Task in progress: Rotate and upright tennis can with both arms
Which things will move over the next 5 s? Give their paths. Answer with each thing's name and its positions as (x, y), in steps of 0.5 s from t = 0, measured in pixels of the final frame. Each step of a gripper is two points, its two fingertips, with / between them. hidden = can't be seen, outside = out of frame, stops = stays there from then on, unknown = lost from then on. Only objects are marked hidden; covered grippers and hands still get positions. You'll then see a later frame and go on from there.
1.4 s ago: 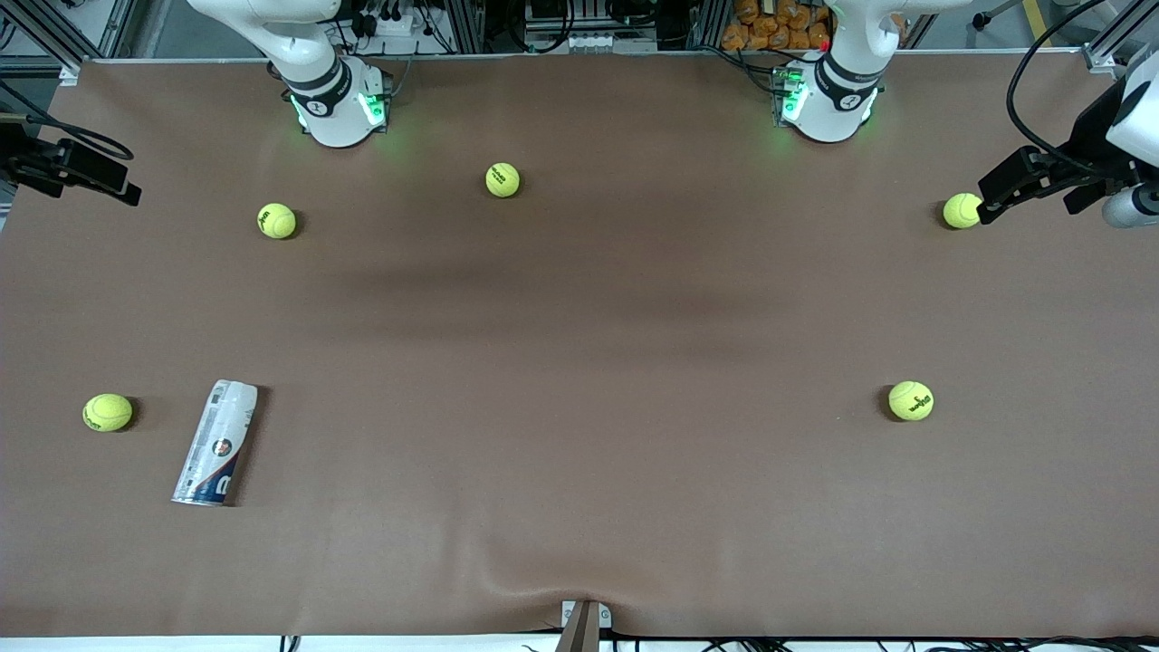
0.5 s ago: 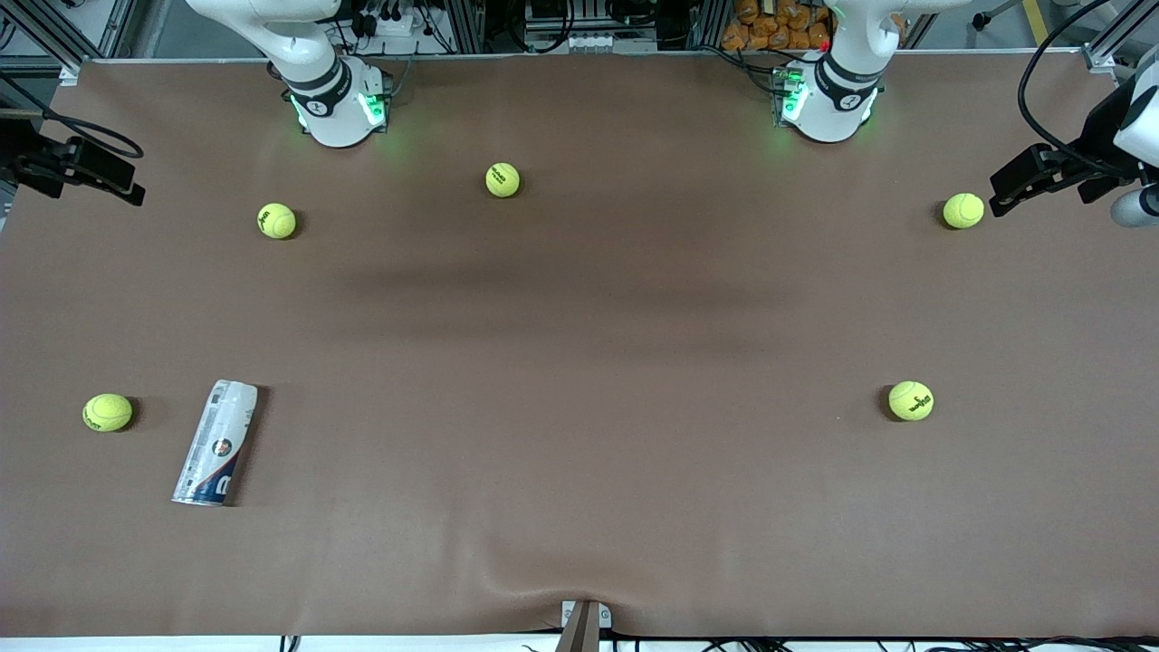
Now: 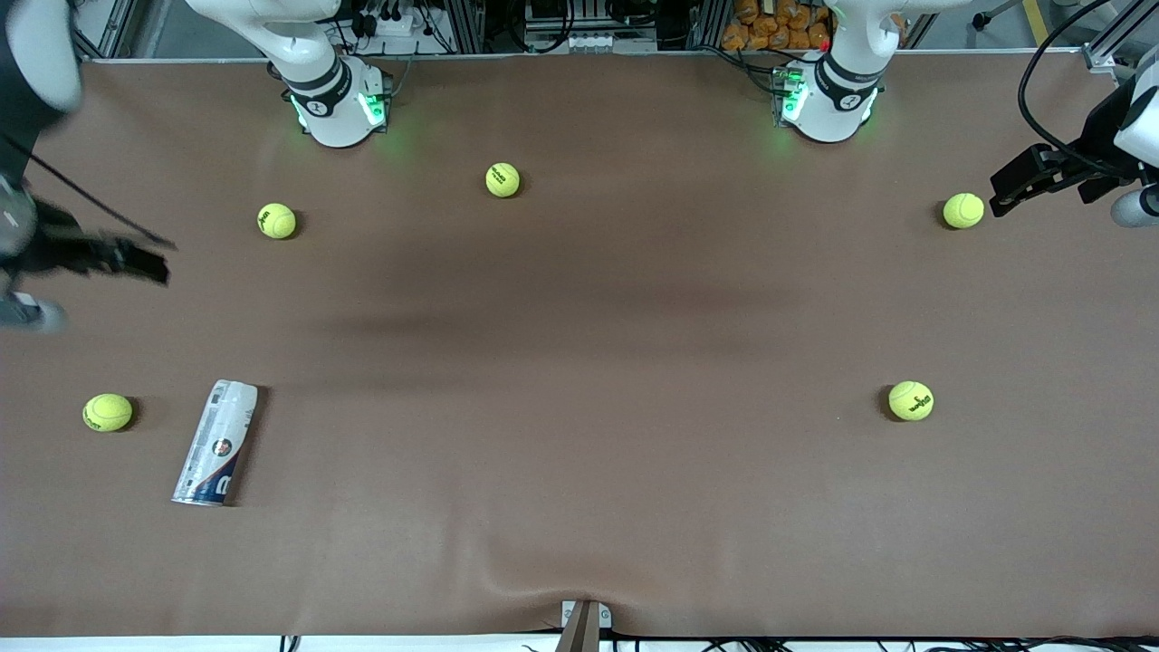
white and blue tennis ball can: (215, 442) (216, 442) (217, 442) (217, 442) (219, 443) (209, 463) (336, 470) (476, 425) (546, 386) (563, 369) (566, 370)
robot's right gripper: (93, 271)/(164, 280) (160, 389)/(218, 397) (182, 432)/(230, 442) (203, 427)/(248, 437) (208, 433)/(245, 435) (196, 458)/(230, 453) (303, 480)/(335, 461) (475, 440)/(495, 409) (562, 389)/(561, 356) (566, 384)/(562, 350) (559, 394)/(558, 359)

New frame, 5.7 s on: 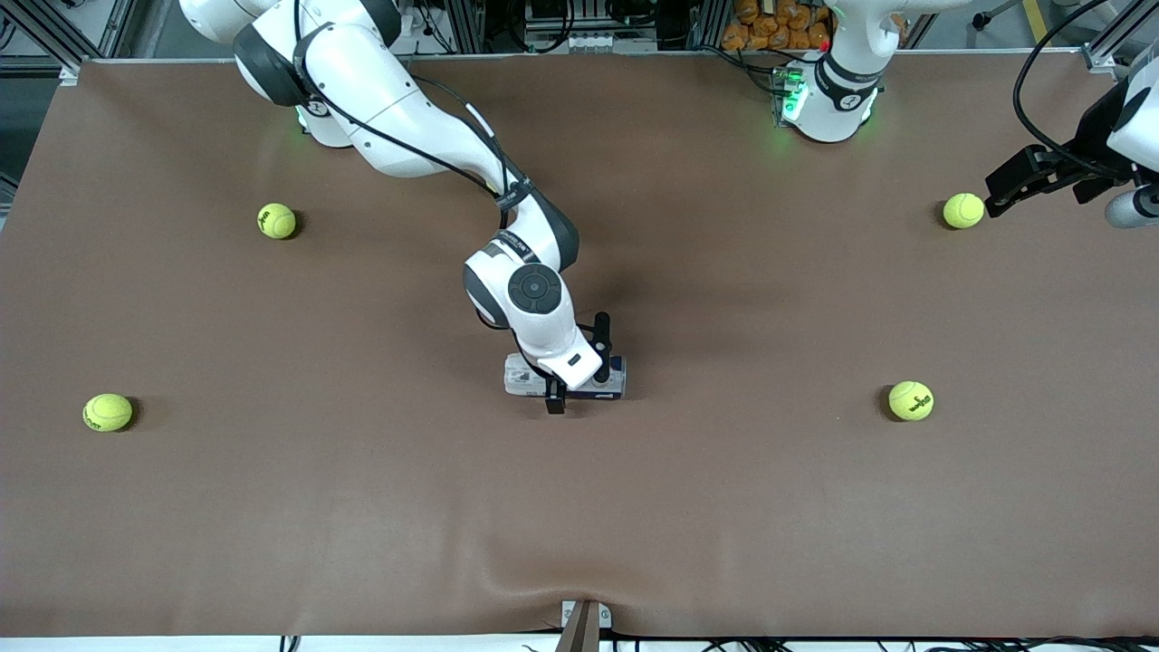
robot's right gripper: (558, 406)/(560, 362) (562, 405)/(563, 360) (565, 384)/(566, 335) (454, 439)/(474, 385) (332, 425)/(369, 369) (117, 341)/(184, 295) (23, 204)/(102, 185) (9, 146)/(87, 147) (14, 144)/(89, 156) (11, 161)/(87, 172) (25, 185)/(99, 196)

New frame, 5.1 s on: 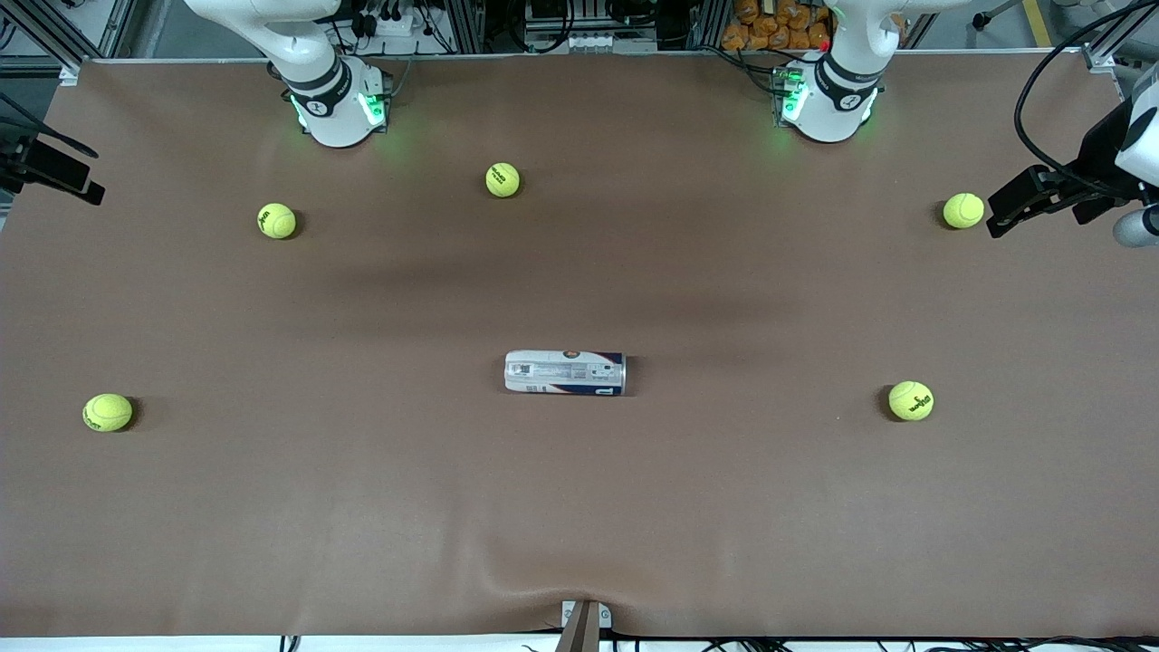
robot's left gripper: (994, 231)/(1073, 218) (993, 228)/(1071, 216) (1005, 230)/(1083, 216) (1012, 230)/(1089, 216) (1010, 233)/(1087, 218) (928, 276)/(993, 267) (786, 331)/(832, 325) (692, 372)/(725, 358) (624, 393)/(644, 376) (608, 393)/(622, 374) (597, 391)/(603, 381)
robot's right gripper: (25, 185)/(99, 196) (18, 196)/(92, 206) (13, 202)/(91, 206) stops

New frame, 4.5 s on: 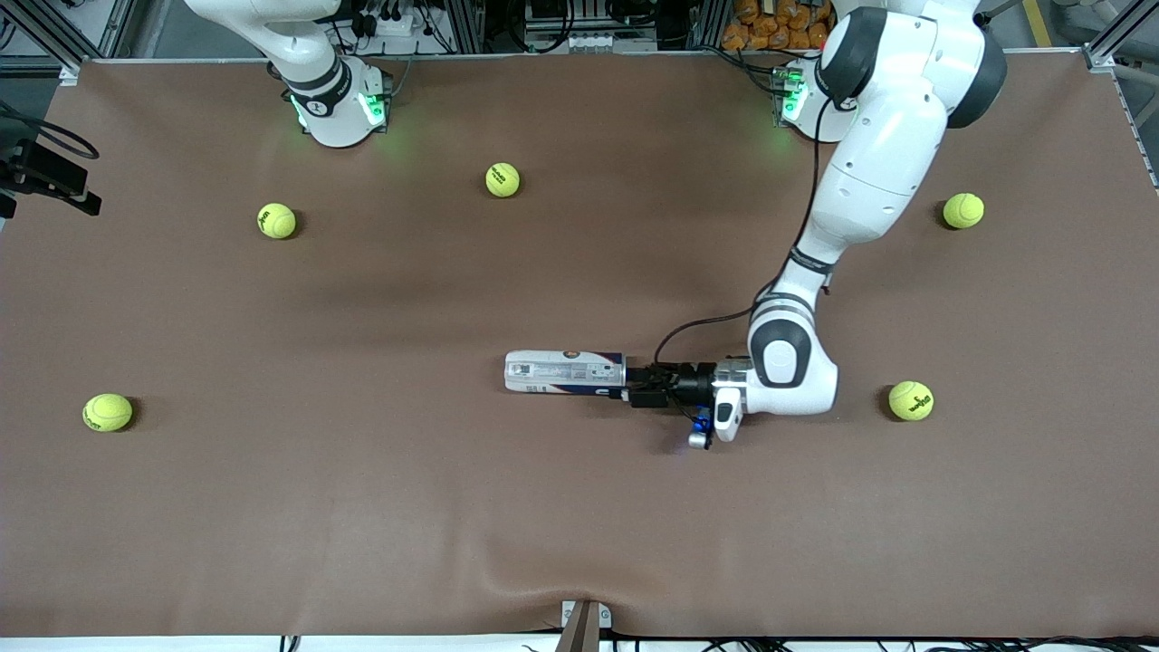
white and blue tennis ball can: (565, 373) (565, 379) (565, 386) (555, 362) (524, 319) (543, 322) (558, 329) (551, 341) stops
robot's left gripper: (607, 392)/(621, 374) (596, 391)/(602, 381) (601, 401)/(602, 400) (596, 383)/(597, 382) (534, 330)/(536, 329) (527, 304)/(529, 304) (531, 307)/(533, 307) (526, 321)/(528, 321) (506, 317)/(541, 327) (511, 309)/(574, 323) (669, 297)/(748, 298)

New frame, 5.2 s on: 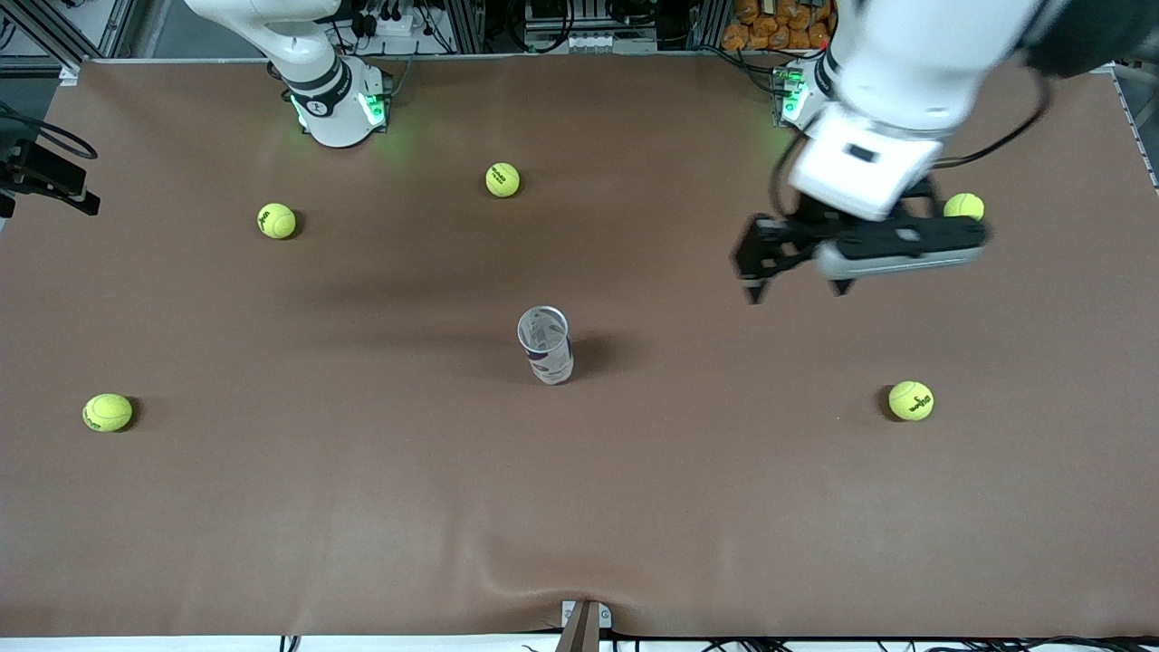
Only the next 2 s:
robot's left gripper: (751, 297)/(830, 289) (918, 266)/(998, 252) (1002, 215)/(1080, 201) (1027, 212)/(1106, 200) (995, 204)/(1073, 194)

